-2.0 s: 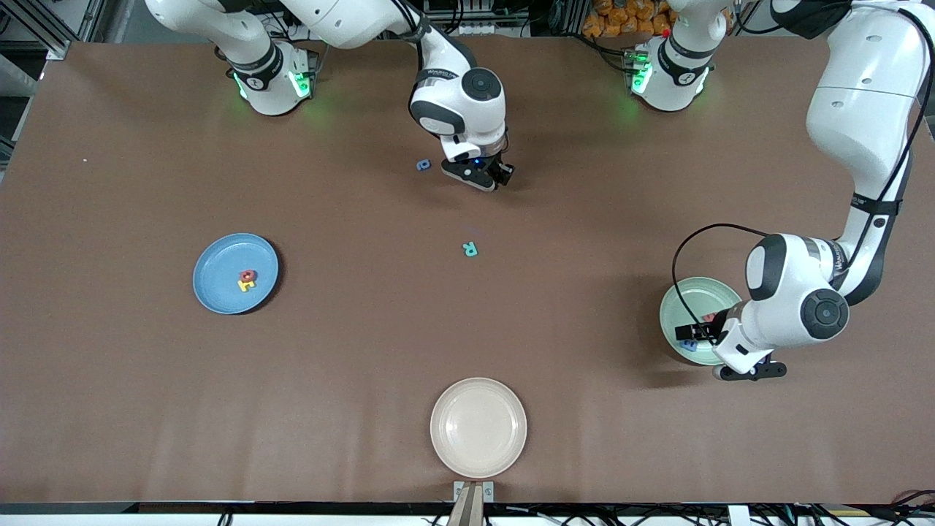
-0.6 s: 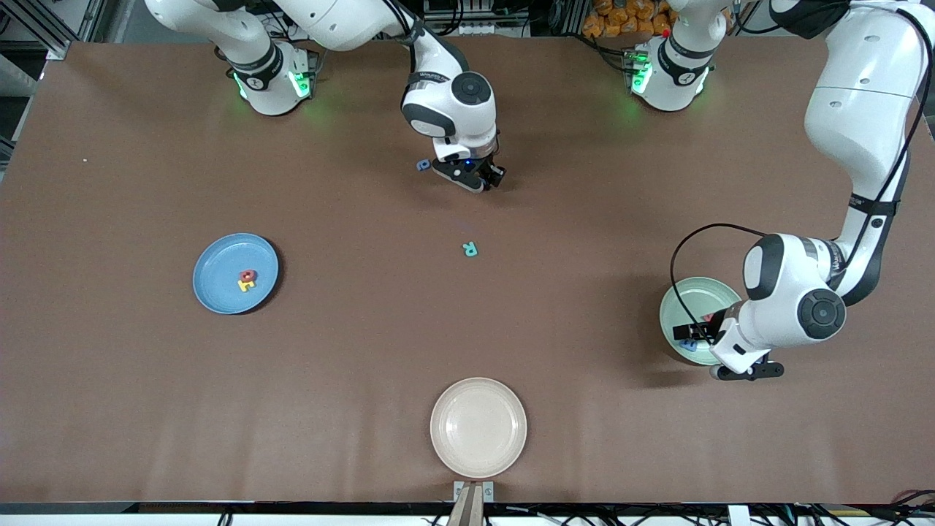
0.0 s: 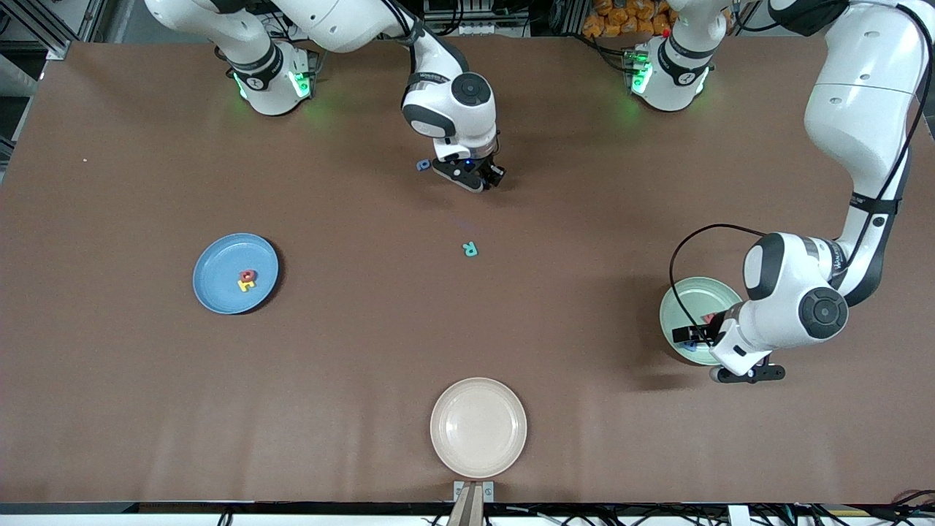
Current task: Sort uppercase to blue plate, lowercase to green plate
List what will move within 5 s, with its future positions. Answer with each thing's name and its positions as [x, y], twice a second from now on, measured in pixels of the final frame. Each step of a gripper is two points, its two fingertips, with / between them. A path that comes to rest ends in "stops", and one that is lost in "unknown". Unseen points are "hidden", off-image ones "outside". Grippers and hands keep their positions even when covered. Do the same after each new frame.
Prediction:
robot's left gripper: [678, 339]/[717, 336] [654, 333]/[695, 330] [629, 317]/[672, 312] [602, 293]/[647, 288] [586, 266]/[633, 264] [567, 236]/[613, 236] [531, 214]/[574, 213] [475, 185]/[516, 184] [446, 168]/[483, 177] [439, 172]/[465, 194] [439, 169]/[456, 198]
robot's right gripper: [470, 177]/[488, 186] [474, 179]/[485, 185] [474, 179]/[485, 185] [471, 182]/[483, 189] [468, 186]/[480, 193] [447, 199]/[460, 204] [396, 225]/[410, 228] [320, 255]/[335, 254] [246, 269]/[262, 265] [203, 264]/[218, 258] [215, 259]/[229, 253]

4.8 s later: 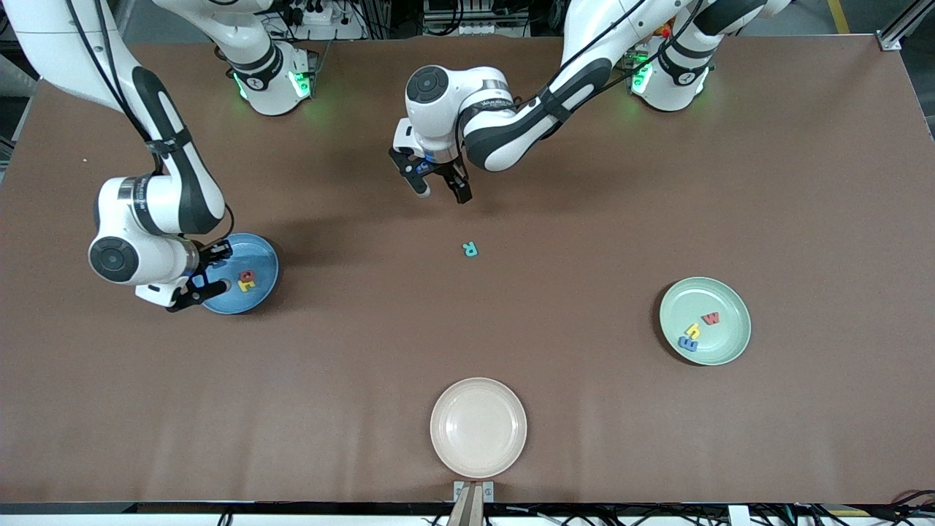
robot's left gripper: [439, 172]/[460, 199] [432, 161]/[445, 191] [422, 160]/[433, 189] [418, 157]/[427, 186] [416, 152]/[425, 181] [417, 152]/[426, 181] [417, 149]/[427, 177] [419, 148]/[428, 177] [421, 150]/[429, 177] [422, 156]/[429, 177] [422, 164]/[425, 172]
robot's right gripper: [211, 261]/[225, 255] [211, 261]/[231, 252] [199, 264]/[224, 254] [173, 271]/[203, 260] [163, 266]/[196, 257] [143, 254]/[180, 245] [153, 259]/[189, 251] stops

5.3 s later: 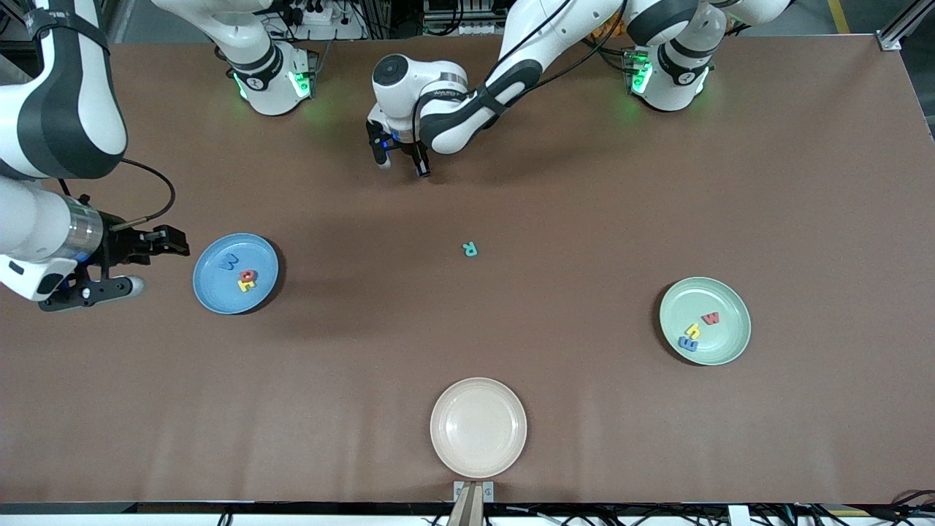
blue lowercase letter g: [422, 165] hidden hidden hidden hidden [684, 305] stops
robot's left gripper: [422, 165]/[425, 173] [431, 179]/[435, 187] [491, 212]/[502, 218] [632, 285]/[646, 287] [703, 306]/[715, 305] [702, 318]/[737, 315] [745, 318]/[799, 313] [764, 263]/[831, 257] [747, 254]/[812, 250] [763, 249]/[824, 243] [749, 246]/[808, 240]
robot's right gripper: [151, 259]/[187, 250] [150, 259]/[187, 250] [159, 258]/[195, 250] [207, 248]/[244, 245] [314, 244]/[348, 247] [386, 260]/[415, 267] [423, 265]/[450, 273] [435, 265]/[461, 274] [453, 257]/[479, 263] stops

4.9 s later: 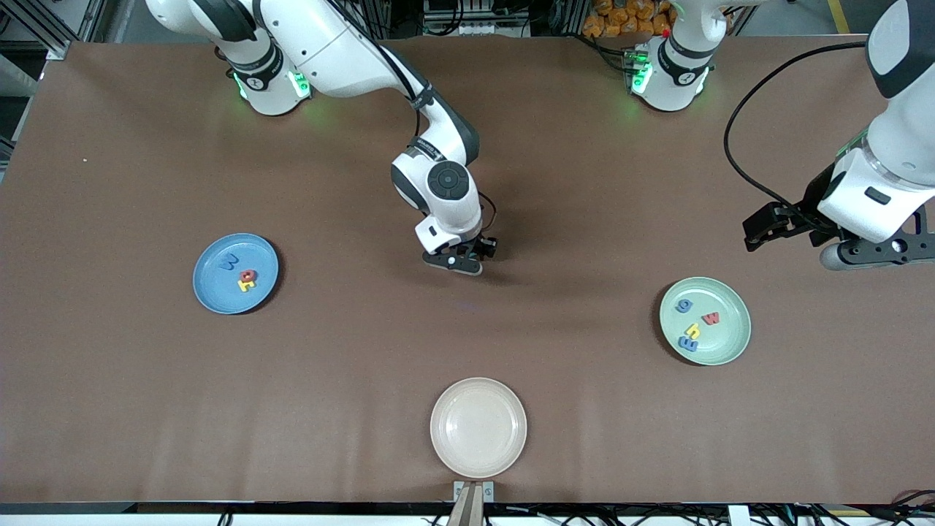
robot's left gripper: [750, 247]/[809, 241] [753, 239]/[812, 235] [756, 210]/[816, 207] [757, 193]/[817, 190] stops
robot's right gripper: [458, 252]/[482, 257] [459, 252]/[481, 256] [460, 252]/[478, 256] [463, 251]/[481, 254] [463, 251]/[481, 253] [467, 252]/[480, 253] [467, 252]/[479, 253] [452, 261]/[464, 262] [408, 273]/[421, 273] [330, 281]/[342, 279] [256, 286]/[269, 281]

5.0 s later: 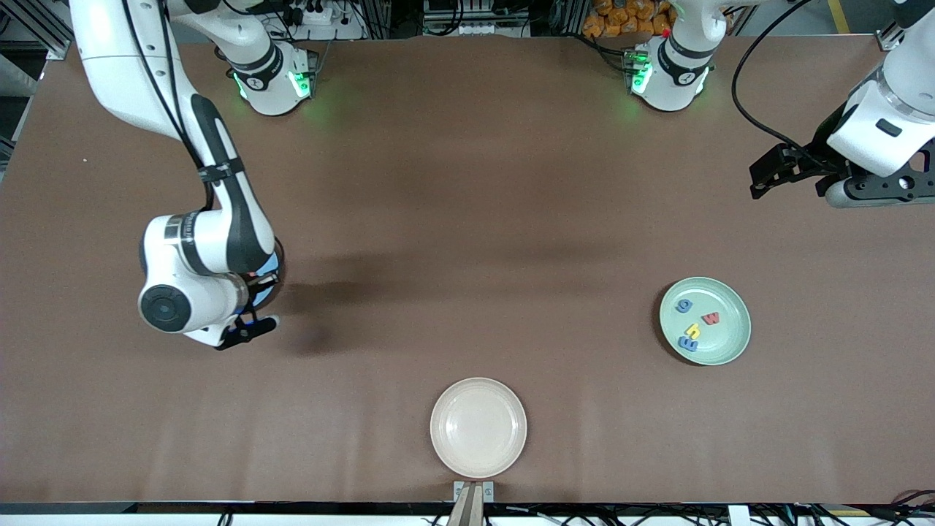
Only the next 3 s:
robot's right gripper: [258, 286]/[271, 281] [234, 282]/[246, 275] [236, 275]/[251, 267] [219, 279]/[244, 268] [156, 261]/[199, 250] [75, 229]/[126, 222] [63, 208]/[119, 204]

